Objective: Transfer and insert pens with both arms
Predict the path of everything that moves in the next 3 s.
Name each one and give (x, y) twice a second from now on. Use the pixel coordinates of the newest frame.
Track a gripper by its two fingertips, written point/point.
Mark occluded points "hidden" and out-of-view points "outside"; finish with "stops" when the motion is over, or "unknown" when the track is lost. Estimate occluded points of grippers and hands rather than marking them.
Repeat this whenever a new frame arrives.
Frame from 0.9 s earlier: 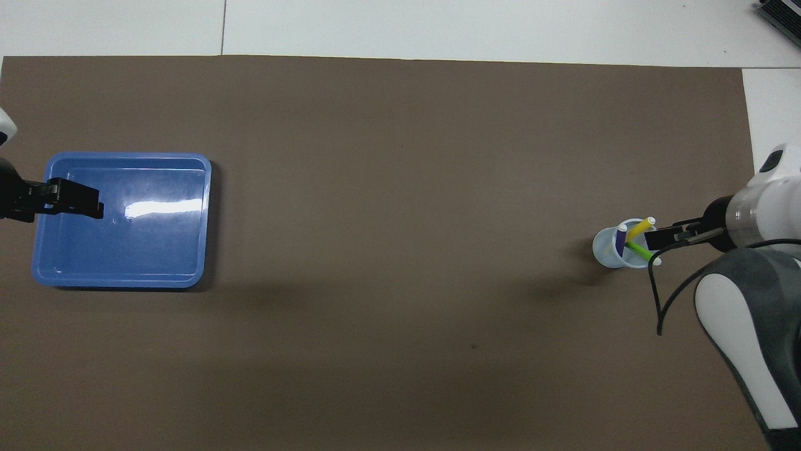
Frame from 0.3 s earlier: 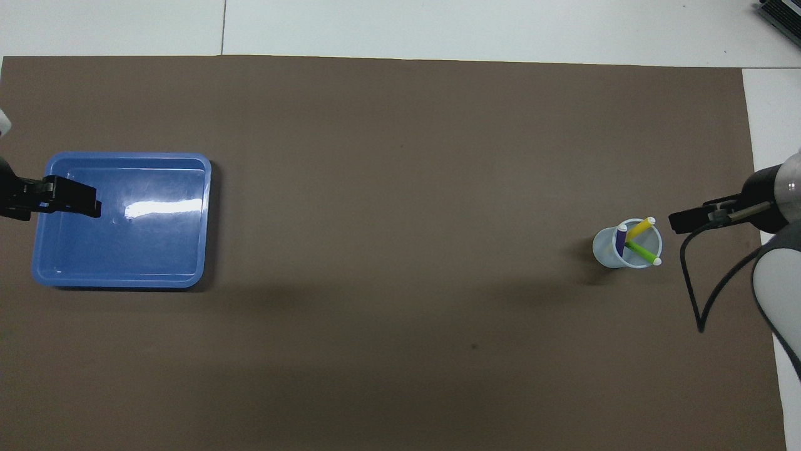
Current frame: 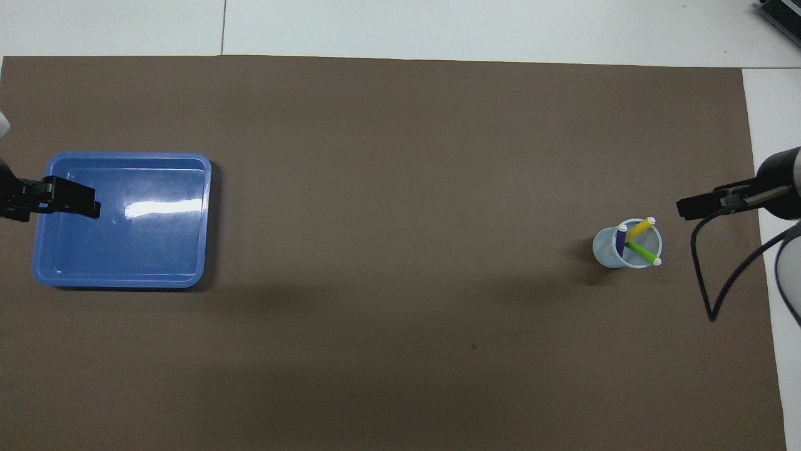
robot's right gripper: (743, 194)/(682, 209) (757, 190)/(696, 203) (757, 192)/(696, 204) (771, 189)/(708, 201) stops

